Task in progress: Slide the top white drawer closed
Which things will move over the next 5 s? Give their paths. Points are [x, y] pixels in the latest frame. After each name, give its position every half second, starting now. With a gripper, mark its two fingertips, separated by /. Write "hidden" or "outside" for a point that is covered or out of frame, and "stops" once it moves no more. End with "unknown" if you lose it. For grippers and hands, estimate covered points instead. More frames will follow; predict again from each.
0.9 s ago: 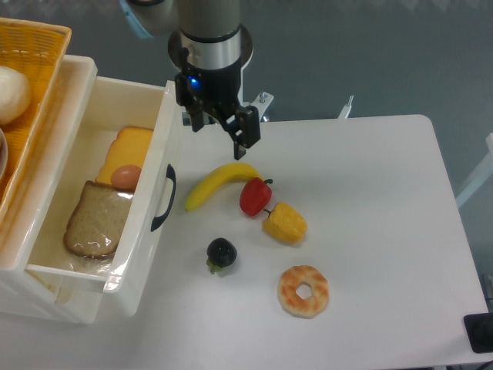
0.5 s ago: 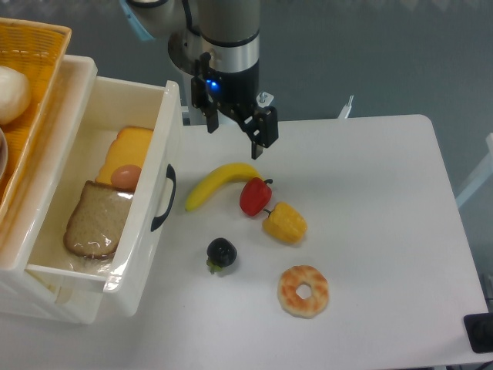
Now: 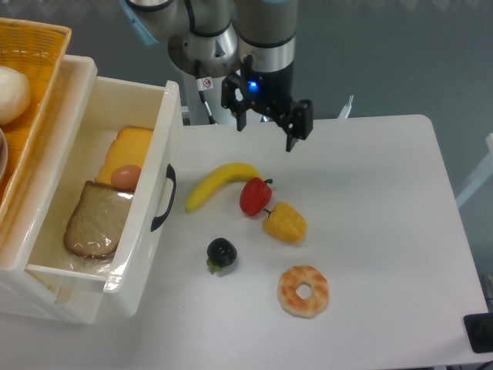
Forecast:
gripper: [285, 148]/[241, 128] [321, 148]/[275, 135] [337, 173]/[292, 175] [305, 202]/[263, 201] [297, 206]/[255, 205] [295, 211]/[254, 209] [287, 216]/[246, 213] [263, 223]/[221, 217] [241, 226]/[199, 219] [231, 228]/[189, 219] [226, 227]/[183, 218]

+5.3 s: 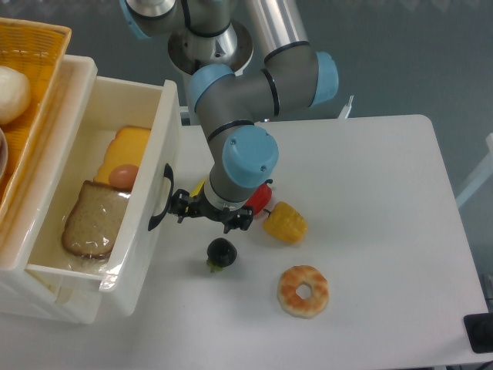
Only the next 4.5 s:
white drawer with black handle: [106, 192] [98, 190] [87, 187] [75, 184] [65, 181] [60, 180] [56, 179] stops
brown bread slice: [95, 220] [86, 219] [73, 217] [60, 215] [48, 213] hidden hidden hidden hidden hidden
brown egg: [124, 177] [116, 175] [102, 173] [92, 171] hidden hidden hidden hidden hidden hidden
orange-yellow food slice: [125, 157] [117, 156] [104, 154] [90, 151] [78, 150] hidden hidden hidden hidden hidden
gripper: [225, 227]/[182, 218] [215, 228]/[173, 218] [201, 226]/[159, 214] [187, 224]/[144, 210] [174, 224]/[131, 208] [171, 223]/[128, 207] [163, 223]/[120, 206] [164, 223]/[121, 206] [230, 224]/[185, 213] [316, 214]/[272, 196]

